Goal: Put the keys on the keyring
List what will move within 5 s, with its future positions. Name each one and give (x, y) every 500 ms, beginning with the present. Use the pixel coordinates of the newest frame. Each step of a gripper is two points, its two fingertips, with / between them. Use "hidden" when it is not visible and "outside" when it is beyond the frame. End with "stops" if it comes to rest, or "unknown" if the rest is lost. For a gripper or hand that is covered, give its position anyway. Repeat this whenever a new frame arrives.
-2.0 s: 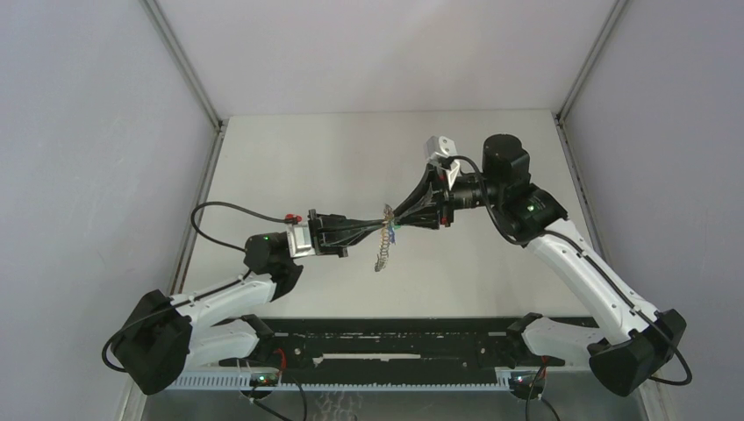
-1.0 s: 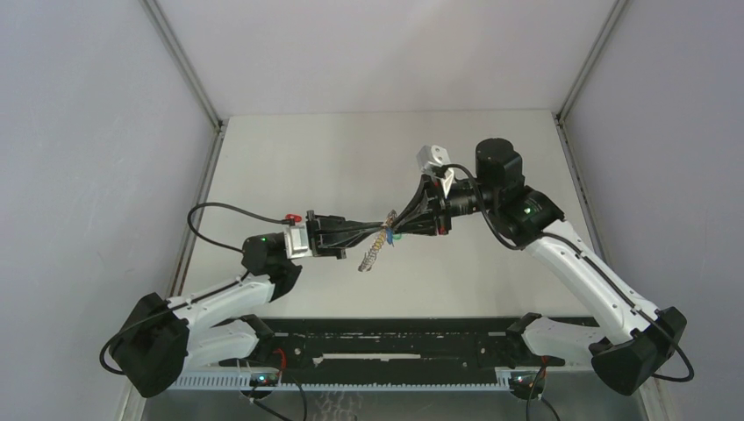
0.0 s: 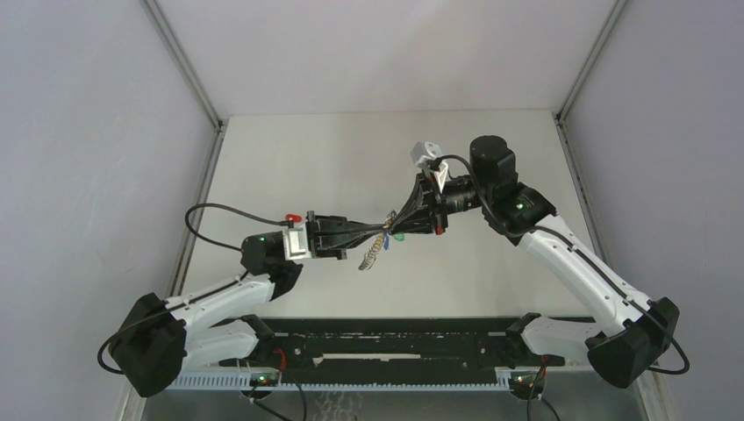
large keyring with yellow grip: (378, 241) (382, 246) (385, 250) (384, 248) (385, 247) (393, 238) (400, 245) (403, 251) stops
green-headed key: (398, 236) (394, 233) (392, 232) (391, 234) (394, 234) (405, 227) (414, 234) (412, 241) hidden hidden (410, 245)
blue-headed key: (386, 242) (389, 243) (390, 244) (390, 245) (391, 244) (399, 236) (408, 239) (407, 243) stops
robot's left gripper: (384, 227)/(384, 227) (385, 229)/(385, 229) (385, 229)/(385, 229) (385, 229)/(385, 229) (384, 228)/(384, 228) (383, 218)/(386, 229) (386, 219)/(389, 231) (392, 223)/(395, 235) stops
robot's right gripper: (387, 230)/(387, 230) (383, 232)/(382, 228) (405, 238)/(404, 224) (391, 230)/(390, 217) (386, 227)/(386, 226) (400, 217)/(400, 216) (405, 228)/(405, 228) (404, 229)/(404, 229) (401, 232)/(401, 231) stops

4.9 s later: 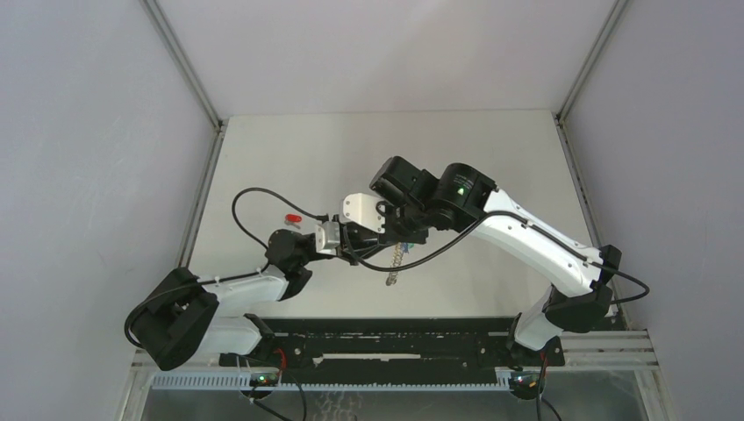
large keyring with yellow grip: (398, 251) (396, 251) (391, 251) (388, 247) (387, 243) (388, 246) (389, 248) (388, 257) (387, 259) (388, 244) (383, 241)
green-headed key: (410, 245) hidden hidden (401, 232) (399, 230) (399, 232) (400, 237) (397, 240) (390, 242) (395, 236) (405, 229)
blue-headed key: (406, 247) (402, 250) (399, 247) (396, 242) (394, 238) (397, 240) (397, 244) (397, 246) (394, 246) (394, 240) (388, 235)
robot's left gripper: (397, 234)/(397, 240) (397, 238)/(397, 238) (394, 235)/(394, 235) (388, 231)/(388, 231) (388, 225)/(388, 225) (389, 228)/(389, 228) (390, 232)/(390, 232) (391, 235)/(391, 235) (393, 238)/(393, 238) (394, 222)/(394, 222) (387, 221)/(387, 221)
robot's right gripper: (401, 233)/(401, 233) (399, 237)/(399, 237) (411, 240)/(411, 229) (410, 231)/(411, 221) (400, 230)/(399, 222) (398, 229)/(398, 226) (398, 229)/(398, 228) (395, 231)/(395, 230) (395, 231)/(394, 227) (412, 228)/(415, 213) (416, 229)/(428, 205)

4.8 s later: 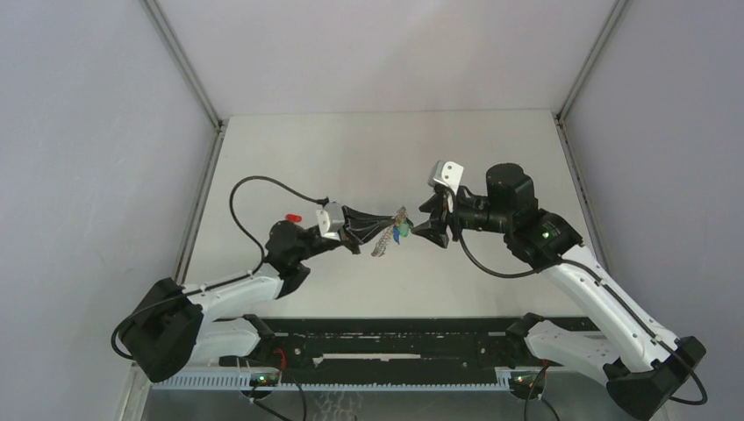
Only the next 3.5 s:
large keyring with yellow grip: (389, 233) (377, 249) (385, 246) (391, 233) stops
green-headed key: (405, 229) hidden hidden (371, 212) stops
blue-headed key: (396, 234) (379, 237) hidden (394, 222) stops
robot's left gripper: (394, 218)/(394, 218) (378, 229)/(378, 229) (387, 217)/(387, 217) (399, 192)/(404, 194) (346, 176)/(365, 180) (275, 192)/(306, 188) (210, 211)/(249, 206) (217, 214)/(256, 207)
robot's right gripper: (411, 230)/(418, 210) (425, 223)/(449, 190) (451, 220)/(485, 194) (457, 218)/(494, 196) (460, 215)/(498, 197) (489, 207)/(532, 203) (506, 208)/(551, 209) (516, 207)/(560, 211)

